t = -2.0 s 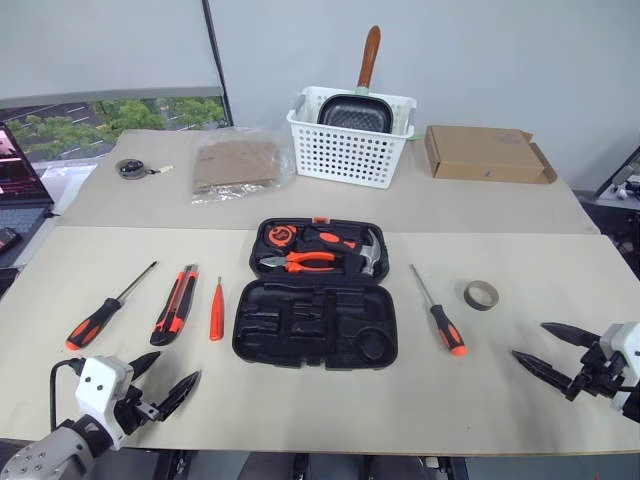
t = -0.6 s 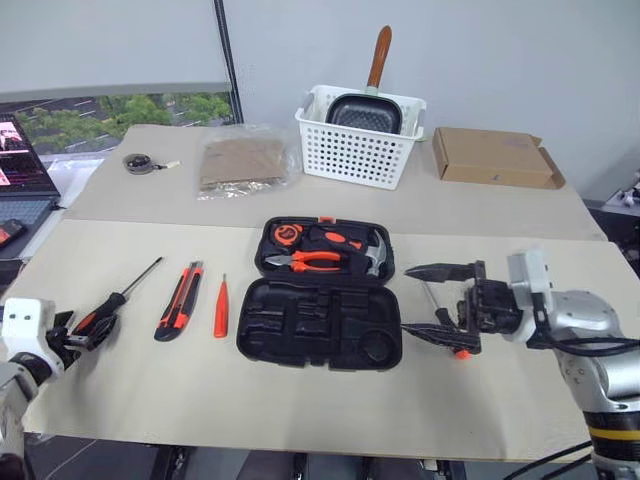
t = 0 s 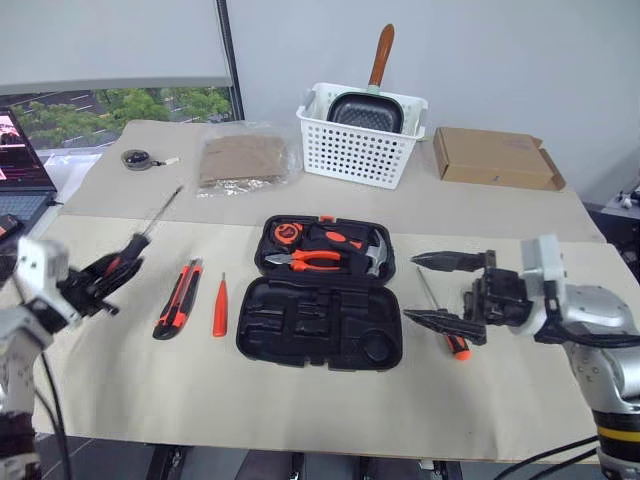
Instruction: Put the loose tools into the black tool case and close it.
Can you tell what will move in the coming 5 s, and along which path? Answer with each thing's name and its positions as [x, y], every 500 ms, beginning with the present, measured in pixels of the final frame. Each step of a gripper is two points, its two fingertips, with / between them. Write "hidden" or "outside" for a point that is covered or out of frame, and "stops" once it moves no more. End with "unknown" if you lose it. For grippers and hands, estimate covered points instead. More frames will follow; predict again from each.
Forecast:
black tool case: [320, 294] [310, 292] [310, 292] [310, 292] [312, 292] [314, 292] [313, 291] [309, 291] [303, 291] stops
black and orange Phillips screwdriver: [133, 247] [272, 269] [300, 282] [302, 288] [303, 292] [305, 293] [304, 292] [300, 293] [294, 294] stops
black and orange flathead screwdriver: [443, 319] [432, 313] [432, 312] [433, 313] [434, 313] [435, 312] [435, 311] [426, 308] [420, 293] [375, 268] [330, 299]
orange voltage tester pen: [221, 307] [209, 310] [210, 310] [211, 310] [212, 309] [215, 308] [217, 307] [214, 309] [206, 313] stops
orange and black utility knife: [178, 300] [165, 306] [166, 306] hidden hidden hidden [172, 303] [166, 306] [158, 310] [161, 310] [163, 308]
roll of black tape: hidden [473, 293] [473, 293] [474, 293] [475, 293] [476, 294] [474, 292] [469, 289] [462, 286] hidden hidden
left gripper: [118, 254]/[142, 260] [255, 264]/[254, 284] [282, 272]/[277, 291] [295, 258]/[293, 279] [311, 257]/[311, 268] [315, 272]/[313, 282] [322, 273]/[320, 281] [301, 277]/[297, 313] [279, 281]/[278, 333] [221, 287]/[240, 332] [209, 296]/[229, 343]
right gripper: [410, 259]/[403, 312] [454, 276]/[438, 322] [482, 287]/[461, 333] [479, 280]/[457, 326] [474, 271]/[451, 317] [480, 278]/[455, 321] [477, 291]/[449, 327] [452, 303]/[432, 323] [437, 299]/[424, 309] [396, 268]/[390, 284] [347, 290]/[346, 305]

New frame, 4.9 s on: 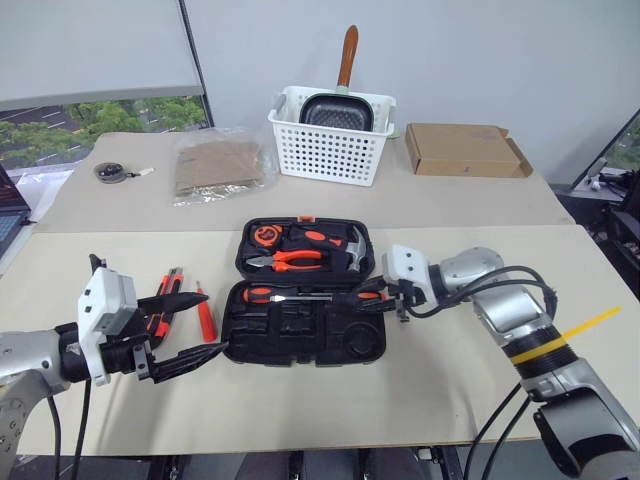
black and orange flathead screwdriver: [330, 298] [328, 302] [326, 306] [324, 307] [322, 307] [317, 307] [318, 308] [317, 308] [317, 307] [321, 307] [323, 307]
left gripper: [209, 297]/[229, 344] [209, 293]/[229, 340] [209, 289]/[229, 336] [204, 296]/[226, 341] [198, 303]/[223, 345] [203, 299]/[227, 341] [206, 298]/[228, 340] [197, 294]/[225, 332] [175, 300]/[215, 312] [174, 304]/[213, 302] [188, 305]/[205, 302]
right gripper: [350, 291]/[349, 307] [333, 287]/[332, 299] [320, 285]/[318, 291] [321, 291]/[320, 297] [322, 296]/[321, 303] [317, 294]/[316, 301] [318, 295]/[317, 302] [319, 276]/[317, 283] [354, 247]/[353, 279] [380, 231]/[378, 278] [390, 226]/[385, 275]

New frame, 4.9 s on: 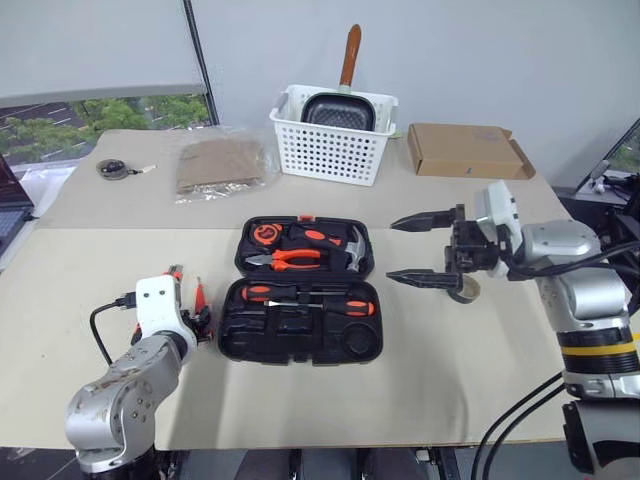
black tool case: [302, 291] [302, 291] [300, 291] [298, 291] [296, 290] stops
orange voltage tester pen: [201, 309] [193, 277] [229, 293] [265, 310] [270, 313] [266, 316] [265, 314] [266, 312] [261, 314] [258, 314] [263, 312]
orange and black utility knife: [158, 306] [159, 305] [158, 307] [156, 309] [155, 310] [151, 313] [149, 313] [148, 312] [147, 312] [145, 316] [153, 309]
roll of black tape: [463, 289] [463, 289] [461, 288] [458, 287] [456, 286] [454, 285] [454, 285] [454, 285] [453, 285] [449, 283] [454, 285]
left gripper: [189, 310]/[207, 307] [183, 283]/[199, 281] [219, 293]/[228, 299] [256, 304]/[257, 317] [261, 307]/[260, 322] [258, 309]/[255, 325] [266, 280]/[263, 315] [280, 280]/[278, 303] [279, 301]/[276, 308] [252, 256]/[252, 262] [160, 294]/[193, 302]
right gripper: [390, 226]/[385, 274] [388, 227]/[384, 277] [394, 239]/[389, 287] [401, 251]/[395, 298] [407, 250]/[399, 297] [410, 248]/[401, 295] [410, 249]/[401, 295] [409, 249]/[400, 296] [409, 249]/[400, 296] [402, 248]/[394, 295] [383, 244]/[380, 291]

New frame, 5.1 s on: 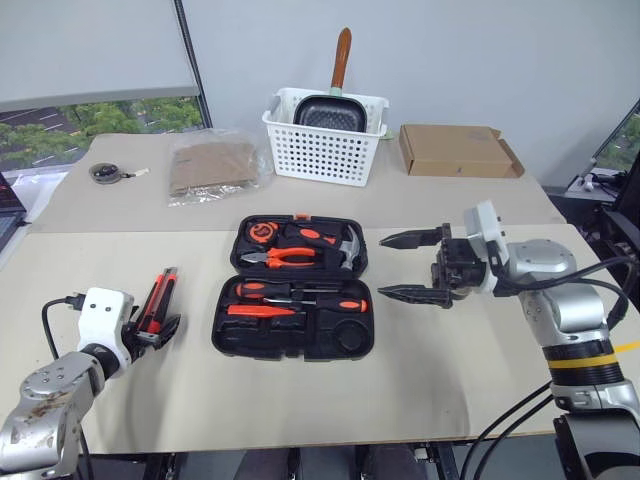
orange and black utility knife: [155, 307] [169, 263] [222, 289] [269, 336] [263, 340] [264, 343] [270, 342] [280, 342] [282, 341] [277, 342] [275, 343]
left gripper: [139, 306]/[180, 315] [155, 267]/[186, 276] [211, 286]/[225, 305] [258, 322]/[258, 353] [254, 320]/[250, 351] [272, 303]/[270, 332] [282, 330]/[279, 341] [296, 339]/[293, 345] [300, 335]/[297, 341] [290, 294]/[290, 322] [282, 266]/[289, 314]
right gripper: [379, 243]/[377, 290] [383, 244]/[381, 292] [393, 249]/[389, 296] [403, 254]/[396, 301] [402, 254]/[396, 301] [404, 253]/[396, 300] [406, 253]/[398, 300] [407, 253]/[400, 300] [418, 261]/[409, 307] [445, 269]/[429, 306] [451, 277]/[437, 298]

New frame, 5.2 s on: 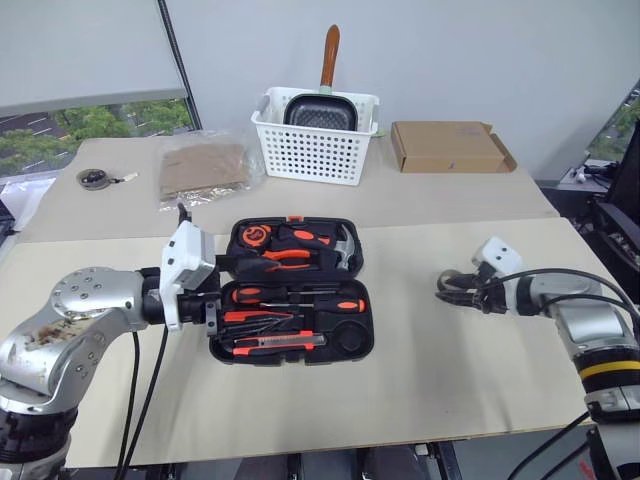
black tool case: [292, 291] [291, 291] [293, 291] [291, 291] [290, 290] [289, 291] [287, 291] [285, 291] [292, 295] [303, 299] [307, 295]
black and orange flathead screwdriver: [314, 306] [313, 306] [315, 306] [313, 306] [312, 305] [312, 306] [310, 306] [307, 305] [314, 307] [324, 309] [328, 307]
orange voltage tester pen: [261, 316] [260, 316] [262, 316] [261, 316] [260, 316] [258, 317] [256, 318] [253, 318] [261, 323] [273, 329] [276, 326]
orange and black utility knife: [276, 343] [275, 343] [277, 343] [275, 343] [274, 342] [272, 344] [270, 344] [268, 344] [277, 349] [291, 355] [295, 352]
roll of black tape: [452, 283] [429, 289] [363, 326] [351, 336] [348, 337] [348, 339] [346, 339] [343, 338] [352, 338] [367, 338] [371, 336]
left gripper: [281, 265]/[293, 317] [278, 272]/[290, 325] [267, 274]/[280, 324] [265, 273]/[278, 324] [242, 260]/[262, 299] [207, 247]/[231, 261] [212, 249]/[233, 251] [227, 246]/[242, 250] [225, 249]/[236, 254] [221, 257]/[230, 262] [225, 253]/[235, 257]
right gripper: [445, 281]/[435, 294] [424, 290]/[421, 298] [364, 329]/[356, 341] [351, 334]/[347, 354] [357, 279]/[350, 313] [358, 242]/[348, 259] [355, 239]/[349, 244] [356, 237]/[351, 242] [357, 236]/[352, 241] [360, 234]/[355, 239] [364, 234]/[359, 239]

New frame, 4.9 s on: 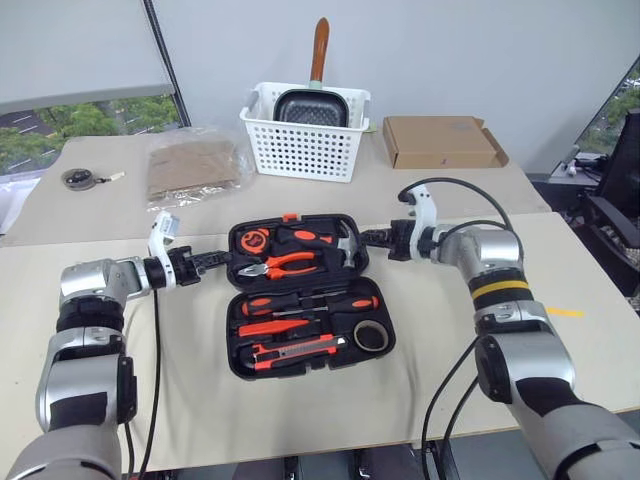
black tool case: [307, 295] [307, 294] [308, 263] [306, 236] [296, 266] [300, 279] [293, 258] [294, 250] stops
black and orange Phillips screwdriver: [294, 300] [294, 298] [296, 276] [293, 255] [288, 260] hidden hidden hidden hidden hidden hidden
black and orange flathead screwdriver: [328, 307] [328, 307] [329, 285] [325, 265] [318, 267] hidden hidden hidden hidden hidden hidden
orange voltage tester pen: [276, 326] [276, 325] [278, 299] [275, 275] [268, 276] hidden hidden hidden hidden hidden hidden
orange and black utility knife: [295, 352] [294, 351] [295, 323] [291, 298] [281, 295] hidden hidden hidden hidden hidden hidden
roll of black tape: [371, 336] [370, 337] [368, 313] [361, 292] [350, 290] hidden hidden hidden hidden hidden hidden
left gripper: [225, 253]/[235, 258] [227, 251]/[236, 255] [228, 223]/[237, 227] [226, 195]/[235, 200] [216, 246]/[225, 248] [168, 276]/[202, 297] [254, 205]/[282, 235] [290, 211]/[313, 239] [294, 220]/[317, 246] stops
right gripper: [363, 233]/[358, 238] [367, 238]/[362, 243] [373, 216]/[367, 221] [379, 201]/[373, 205] [376, 238]/[369, 242] [416, 322]/[413, 344] [371, 263]/[360, 277] [371, 248]/[356, 259] [348, 277]/[324, 295] [335, 278]/[319, 288] [334, 277]/[318, 287]

